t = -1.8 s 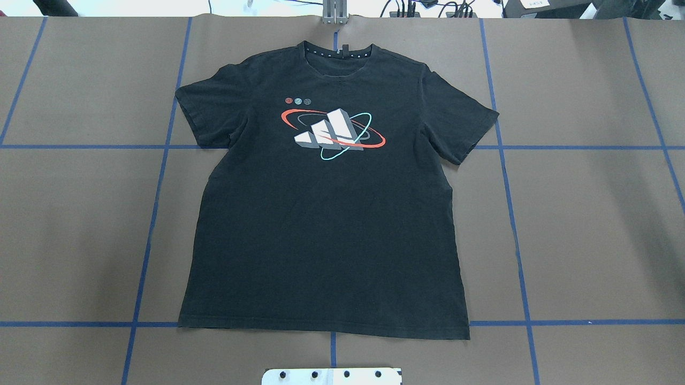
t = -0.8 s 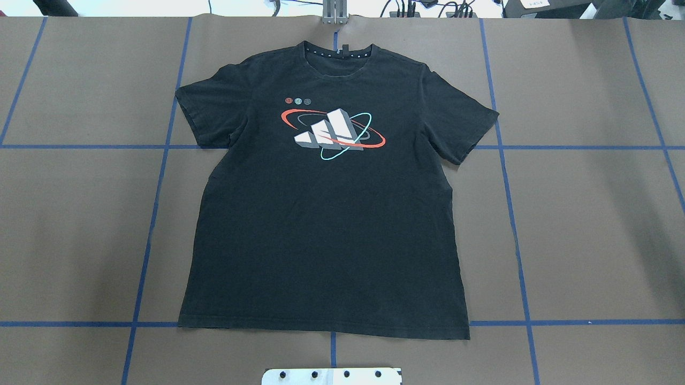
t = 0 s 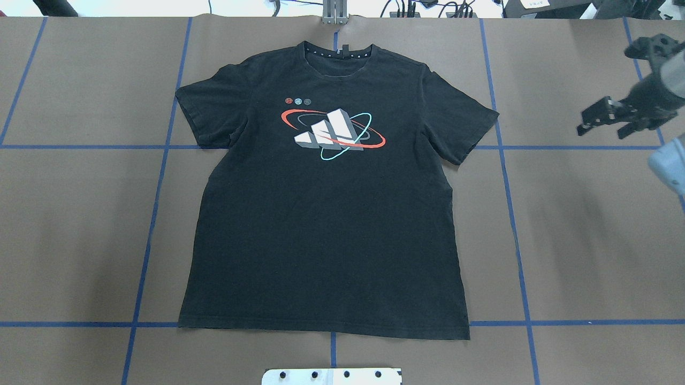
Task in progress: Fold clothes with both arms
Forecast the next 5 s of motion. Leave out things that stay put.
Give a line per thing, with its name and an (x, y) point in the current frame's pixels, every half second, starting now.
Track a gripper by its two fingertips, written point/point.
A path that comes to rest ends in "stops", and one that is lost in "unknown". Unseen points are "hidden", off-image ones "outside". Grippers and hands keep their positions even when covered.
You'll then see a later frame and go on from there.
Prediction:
robot's right gripper: (583, 133)/(621, 135) (513, 106)/(548, 112) (493, 100)/(526, 106) (486, 110)/(517, 114) (488, 113)/(511, 116) (489, 112)/(506, 114) (496, 112)/(496, 112) (466, 92)/(466, 92) (402, 85)/(402, 85) (384, 91)/(384, 91) (376, 95)/(386, 98)

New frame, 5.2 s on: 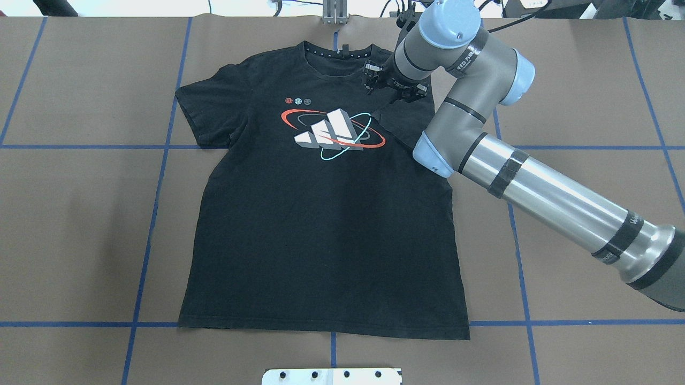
robot's left gripper: outside (60, 87)/(91, 94) (131, 92)/(159, 99) (163, 94)/(186, 101) (170, 96)/(182, 100) (170, 90)/(182, 94) (172, 88)/(184, 92) (172, 89)/(183, 93) (178, 91)/(178, 91) (179, 83)/(179, 83) (209, 78)/(209, 78)
robot's right gripper: (371, 93)/(391, 101) (399, 114)/(433, 128) (431, 134)/(466, 148) (436, 138)/(471, 152) (436, 138)/(470, 152) (436, 139)/(470, 152) (435, 139)/(470, 152) (434, 138)/(469, 152) stops

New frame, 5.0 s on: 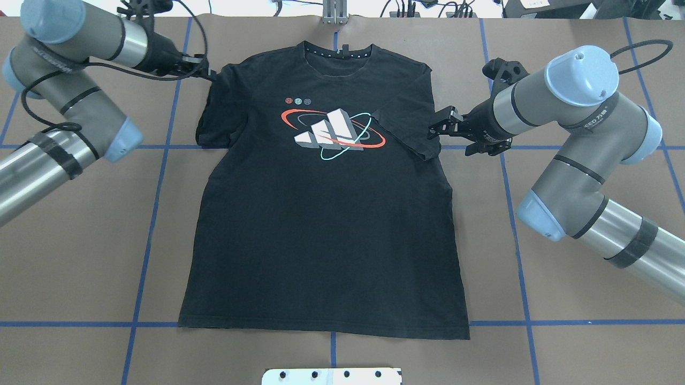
robot's left gripper: (215, 77)/(215, 77) (261, 74)/(261, 74) (277, 74)/(277, 74) (277, 75)/(286, 73) (245, 96)/(276, 91) (232, 111)/(262, 103) (226, 115)/(256, 108) stops
robot's right gripper: (430, 136)/(465, 151) (430, 136)/(465, 151) (430, 137)/(465, 151) (429, 137)/(463, 152) (402, 169)/(439, 186) (412, 237)/(451, 259) (444, 288)/(478, 313) (448, 310)/(482, 333) (450, 318)/(482, 339) (450, 320)/(477, 337) (450, 321)/(475, 337)

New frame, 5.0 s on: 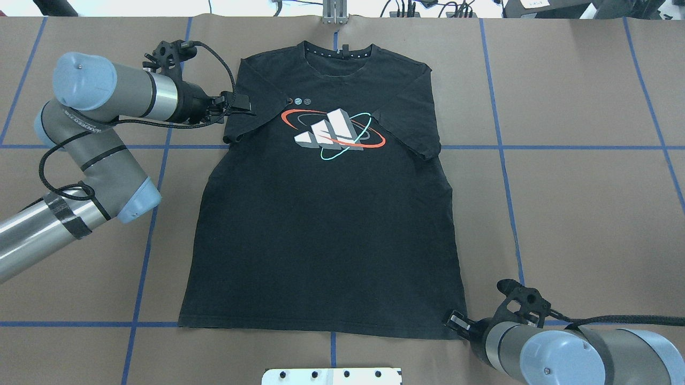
robot's left gripper: (225, 119)/(255, 112) (225, 119)/(255, 112) (226, 118)/(256, 111) (224, 137)/(253, 124) (209, 208)/(245, 194) (171, 273)/(211, 260) (164, 304)/(201, 292) (170, 323)/(202, 312) (172, 323)/(199, 314) (174, 322)/(194, 315) (174, 322)/(191, 316)
robot's right gripper: (450, 321)/(475, 337) (452, 322)/(474, 336) (462, 329)/(463, 329) (467, 328)/(467, 328) stops

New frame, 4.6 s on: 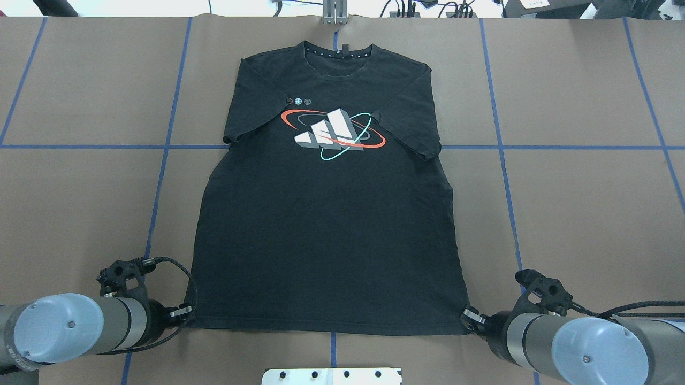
black printed T-shirt: (329, 199) (326, 202) (324, 205) (321, 208) (322, 220) (323, 220) (324, 197) (323, 167) (321, 150) (319, 143) (318, 138)
robot's left gripper: (173, 322)/(193, 316) (175, 322)/(190, 317) (181, 322)/(182, 322) (165, 335)/(166, 335) (169, 354)/(169, 354) (191, 341)/(191, 341) (204, 261)/(204, 261) (182, 172)/(182, 172) (162, 132)/(162, 132) (173, 99)/(173, 99) (182, 83)/(182, 83)
robot's right gripper: (471, 326)/(472, 326) (471, 325)/(471, 325) (470, 324)/(470, 324) (473, 328)/(473, 328) (481, 347)/(481, 347) (476, 323)/(476, 323) (455, 245)/(455, 245) (471, 177)/(472, 177) (482, 142)/(482, 142) (469, 117)/(469, 117) (459, 108)/(459, 108)

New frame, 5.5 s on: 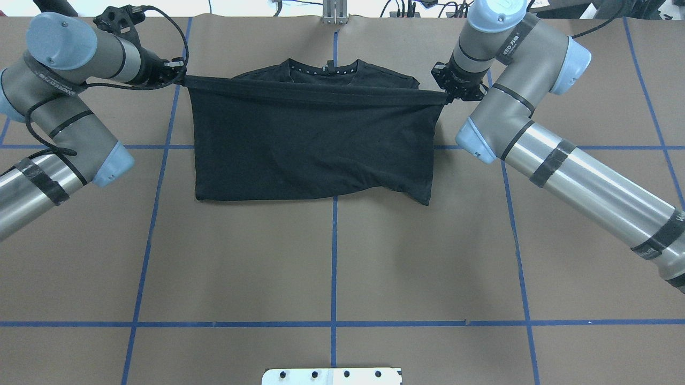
robot's left gripper: (181, 81)/(181, 81) (183, 81)/(183, 81) (189, 76)/(190, 76) (181, 75)/(197, 70) (176, 68)/(193, 63) (176, 67)/(192, 62) (174, 66)/(191, 61) stops
robot's right gripper: (450, 99)/(451, 99) (445, 93)/(445, 93) (443, 94)/(443, 94) (426, 80)/(448, 95) (419, 117)/(444, 144) (416, 146)/(441, 173) (412, 161)/(436, 185) (422, 174)/(441, 194) (420, 180)/(434, 195) (425, 187)/(426, 188) (437, 193)/(437, 193)

